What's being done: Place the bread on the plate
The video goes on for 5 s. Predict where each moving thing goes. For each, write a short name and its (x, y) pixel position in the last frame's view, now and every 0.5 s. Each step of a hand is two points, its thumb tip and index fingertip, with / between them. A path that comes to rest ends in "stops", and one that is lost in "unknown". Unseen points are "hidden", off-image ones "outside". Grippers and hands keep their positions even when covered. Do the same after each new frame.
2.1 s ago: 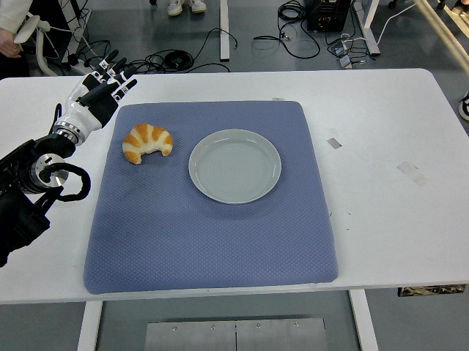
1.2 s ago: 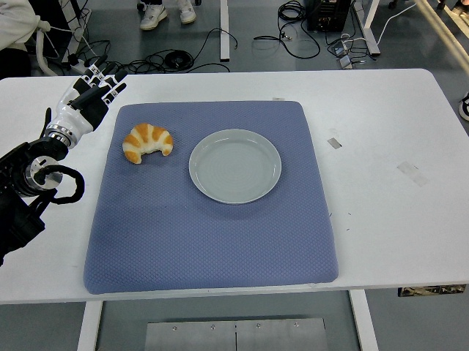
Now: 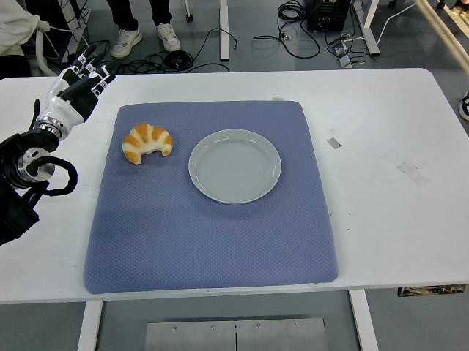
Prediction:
black and white robot hand: (116, 64)/(95, 46) (101, 54)/(80, 35) (138, 72)/(124, 38) (161, 104)/(151, 61) (168, 120)/(169, 70) (151, 119)/(157, 67) (144, 149)/(156, 97) (142, 155)/(154, 105) (155, 157)/(166, 107) (151, 152)/(160, 111) (155, 144)/(162, 121)

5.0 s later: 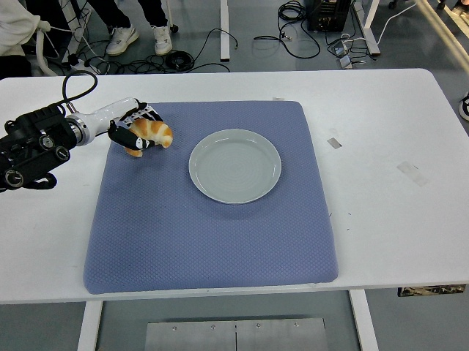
croissant: (148, 135) (170, 131) (214, 138) (241, 146) (239, 153) (236, 157) stops
black and white robot hand: (155, 144)/(162, 121) (176, 139)/(185, 117) (220, 148)/(231, 126) (246, 155)/(259, 135) (244, 163)/(259, 144) (240, 167)/(256, 148) (237, 173)/(259, 134) (241, 163)/(263, 114) (239, 129)/(252, 76) (217, 89)/(216, 37) (174, 54)/(155, 8)

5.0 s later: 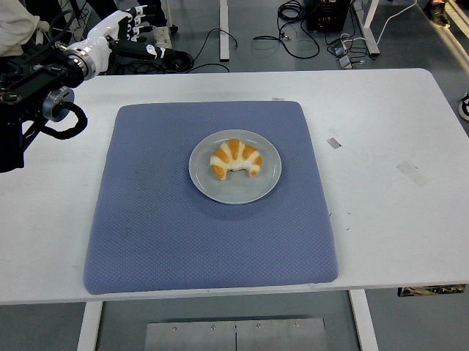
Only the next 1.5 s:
black and white robot hand: (175, 54)/(157, 8) (150, 44)/(123, 13) (128, 55)/(101, 36) (138, 74)/(114, 56)

